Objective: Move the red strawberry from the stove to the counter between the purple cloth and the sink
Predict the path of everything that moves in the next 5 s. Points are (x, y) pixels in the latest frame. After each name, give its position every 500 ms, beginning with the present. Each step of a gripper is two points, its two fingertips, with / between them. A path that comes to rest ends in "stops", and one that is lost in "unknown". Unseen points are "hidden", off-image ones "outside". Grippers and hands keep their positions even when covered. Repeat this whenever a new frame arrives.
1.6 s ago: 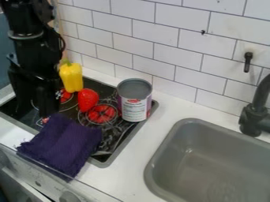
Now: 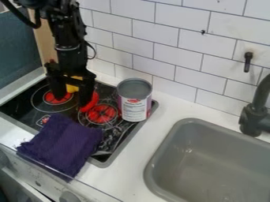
red strawberry: (88, 100) (88, 100) (87, 100) (84, 99) (85, 102) (99, 117) (119, 160) (114, 170) (115, 170) stops
black robot gripper: (60, 99)/(84, 107) (66, 102)/(89, 108) (71, 105)/(93, 110) (70, 106)/(92, 110) (71, 109)/(93, 115) (83, 124)/(107, 133) (100, 167)/(123, 180) (90, 170)/(113, 184) (74, 142)/(97, 155) (57, 114)/(82, 126) (45, 92)/(67, 104)

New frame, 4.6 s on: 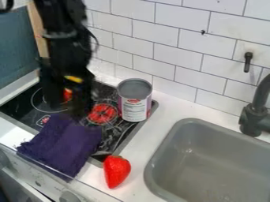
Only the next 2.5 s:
black robot gripper: (54, 108)/(78, 121) (43, 88)/(65, 100) (36, 76)/(57, 87) stops

